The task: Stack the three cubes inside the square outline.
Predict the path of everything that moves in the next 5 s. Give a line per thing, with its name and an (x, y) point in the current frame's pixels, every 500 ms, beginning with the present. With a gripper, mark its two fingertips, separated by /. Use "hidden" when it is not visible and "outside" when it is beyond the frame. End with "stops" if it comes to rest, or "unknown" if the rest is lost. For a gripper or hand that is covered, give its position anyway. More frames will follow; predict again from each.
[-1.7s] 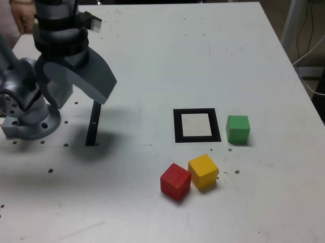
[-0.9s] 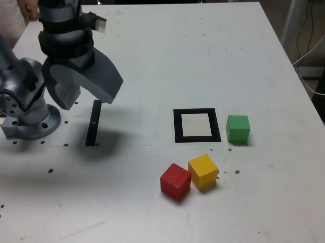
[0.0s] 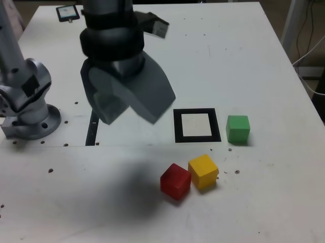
red cube: (176, 182) (176, 182) (176, 182) hidden hidden hidden hidden hidden hidden (157, 104) (166, 105)
gripper: (165, 137)/(118, 117) (149, 189)/(110, 154) (168, 201)/(130, 163) (175, 212)/(141, 174) (179, 213)/(148, 178) (188, 208)/(157, 175) (187, 203)/(159, 173) (182, 193)/(162, 172) (172, 177)/(160, 165) (160, 144)/(153, 139) (162, 99)/(154, 96)

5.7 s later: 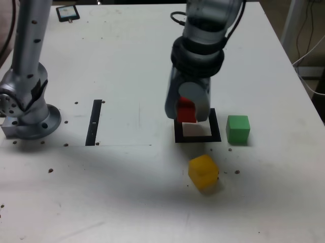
red cube: (186, 109) (192, 112) (196, 116) (197, 119) (197, 119) hidden hidden hidden hidden hidden hidden
yellow cube: (203, 172) (203, 172) (203, 172) (203, 172) (203, 172) (203, 172) (204, 172) (206, 173) (208, 174) (206, 161) (199, 128)
gripper: (188, 114)/(179, 112) (203, 122)/(190, 119) (214, 124)/(187, 118) (220, 117)/(177, 109) (219, 121)/(169, 116) (225, 150)/(174, 150) (220, 168)/(176, 167) (218, 174)/(185, 174) (201, 176)/(187, 176) (210, 176)/(197, 177) (203, 133)/(191, 132)

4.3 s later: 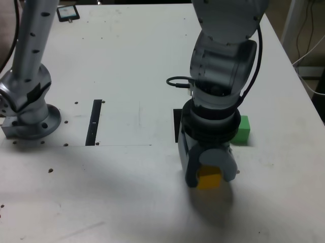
yellow cube: (209, 174) (202, 141) (195, 108) (195, 98) (197, 101) (200, 105) stops
gripper: (209, 177)/(196, 178) (204, 158)/(191, 159) (199, 109)/(187, 108) (197, 108)/(186, 107) (213, 112)/(190, 110) (235, 112)/(189, 107) (231, 96)/(182, 92) (245, 99)/(187, 98) (271, 141)/(211, 133) (276, 151)/(219, 142) (276, 157)/(225, 149)

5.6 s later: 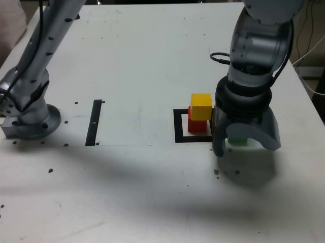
green cube: (238, 129) (238, 129) (238, 129) (238, 129) (238, 129) (236, 112) (223, 84) (205, 79) (199, 83) (198, 88) (201, 91)
gripper: (270, 153)/(223, 147) (268, 145)/(223, 140) (260, 141)/(224, 138) (254, 140)/(224, 138) (244, 140)/(227, 139) (251, 129)/(237, 129) (224, 85)/(209, 83) (213, 92)/(199, 89) (207, 95)/(193, 91) (207, 101)/(190, 96) (235, 107)/(190, 97)

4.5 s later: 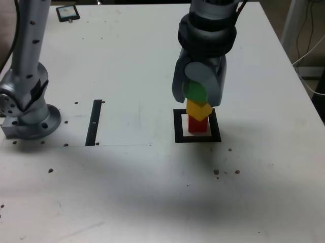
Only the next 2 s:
gripper: (207, 101)/(190, 96) (235, 107)/(190, 97) (236, 101)/(187, 91) (225, 65)/(169, 63) (162, 92)/(111, 87)

